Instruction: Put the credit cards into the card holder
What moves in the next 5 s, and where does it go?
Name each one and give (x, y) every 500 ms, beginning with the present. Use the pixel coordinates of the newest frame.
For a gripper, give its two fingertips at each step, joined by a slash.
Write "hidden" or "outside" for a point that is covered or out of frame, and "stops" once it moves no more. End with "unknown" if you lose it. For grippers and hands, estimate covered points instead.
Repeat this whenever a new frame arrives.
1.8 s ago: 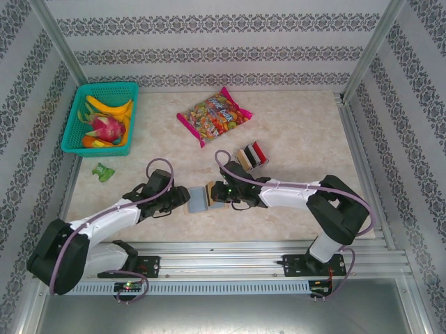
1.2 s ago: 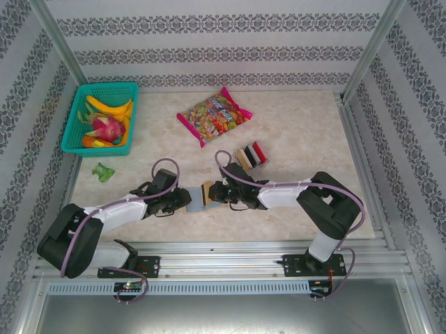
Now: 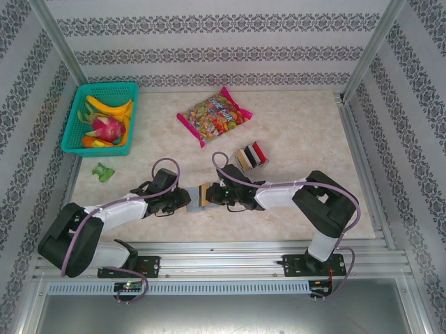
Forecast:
robot's right gripper: (206, 197)/(207, 197) (209, 198)/(209, 199) (210, 199)/(210, 199) (211, 199)/(211, 199) (208, 199)/(208, 199) (211, 199)/(211, 199) (206, 199)/(207, 199) (203, 200)/(207, 201) (207, 201)/(213, 203) (211, 202)/(214, 202) (205, 202)/(208, 202)

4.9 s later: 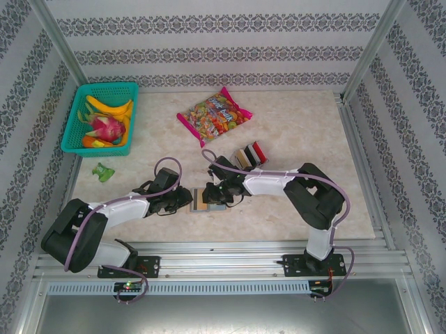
robot's left gripper: (186, 201)/(191, 199) (187, 187)/(195, 183) (218, 166)/(227, 161) (229, 161)/(238, 156) (230, 164)/(239, 159) stops
robot's right gripper: (204, 202)/(208, 202) (232, 169)/(238, 169) (253, 158)/(259, 157) (259, 150)/(267, 148) (260, 151)/(269, 148) (261, 150)/(270, 147) (264, 148)/(267, 146) (261, 148)/(262, 148) (257, 151)/(259, 150) stops

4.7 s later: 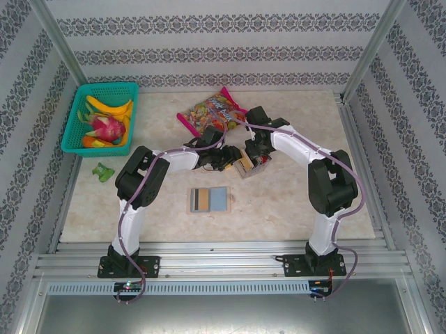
red card with black stripe: (260, 152) (260, 151) (259, 150) (256, 151) (240, 157) (225, 162) (220, 161) (217, 158) (214, 163) (203, 184) (203, 196)
robot's left gripper: (232, 164)/(241, 158) (232, 164)/(241, 158) (232, 164)/(240, 158) (232, 164)/(240, 159) (222, 159)/(231, 153) (210, 170)/(218, 163) (213, 161)/(215, 158) (213, 161)/(214, 159) (211, 161)/(211, 161) (198, 192)/(198, 191) (200, 196)/(200, 196)
robot's right gripper: (257, 152)/(259, 151) (258, 148)/(259, 148) (255, 148)/(256, 147) (262, 136)/(262, 136) (253, 152)/(253, 153) (229, 164)/(229, 164) (225, 159)/(226, 160) (223, 157)/(223, 157) (222, 158)/(223, 161) (221, 187)/(223, 187) (222, 197)/(224, 198)

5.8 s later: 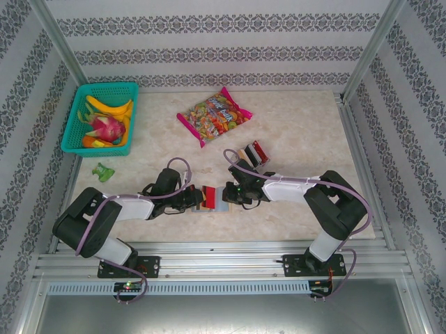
red card with black stripe: (208, 197) (210, 198) (213, 197) (214, 197) (220, 198) stops
robot's left gripper: (205, 199)/(205, 198) (204, 200)/(205, 200) (208, 198)/(209, 198) (207, 199)/(210, 198) (213, 199)/(215, 199) (215, 201)/(219, 200) (202, 190)/(212, 188) (217, 169)/(227, 165) (227, 162)/(237, 155) (230, 164)/(240, 156) (231, 164)/(240, 157)
robot's right gripper: (225, 198)/(228, 199) (225, 198)/(228, 199) (225, 198)/(228, 198) (230, 196)/(234, 197) (231, 198)/(234, 198) (231, 198)/(234, 198) (235, 179)/(241, 179) (250, 158)/(256, 157) (251, 152)/(258, 150) stops

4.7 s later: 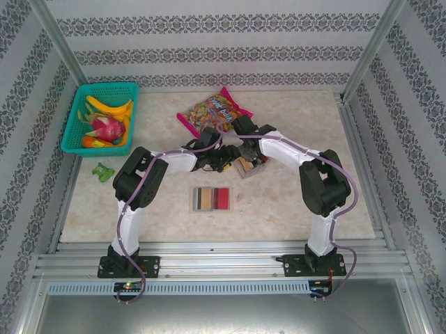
robot's right gripper: (252, 154)/(259, 151) (251, 155)/(258, 151) (252, 153)/(257, 150) (254, 151)/(256, 150) (253, 151)/(254, 150) (251, 153)/(252, 152) (249, 153)/(251, 153) (246, 155)/(249, 154) (246, 156)/(248, 156) (248, 156)/(249, 156) (248, 149)/(249, 149)

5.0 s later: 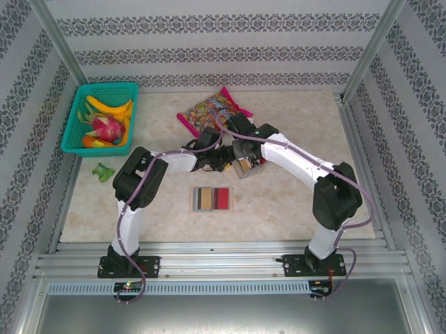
red card with black stripe: (221, 199) (221, 199) (221, 199) (221, 199) (221, 199) (220, 197) (219, 196) (216, 196) (212, 196) (206, 197) (203, 199)
robot's left gripper: (231, 163)/(239, 157) (219, 159)/(228, 153) (189, 183)/(202, 178) (190, 194)/(201, 189) (189, 198)/(200, 193) (189, 198)/(199, 194) (189, 198)/(198, 194) (189, 198)/(198, 194) (189, 198)/(198, 194) (186, 196)/(194, 192) (186, 195)/(197, 191)
robot's right gripper: (248, 149)/(249, 149) (250, 153)/(251, 153) (234, 183)/(235, 183) (233, 191)/(234, 191) (232, 194)/(233, 194) (231, 192)/(232, 192) (228, 189)/(229, 189) (224, 190)/(224, 190) (217, 189)/(218, 189) (219, 187)/(220, 187) (222, 193)/(223, 193)

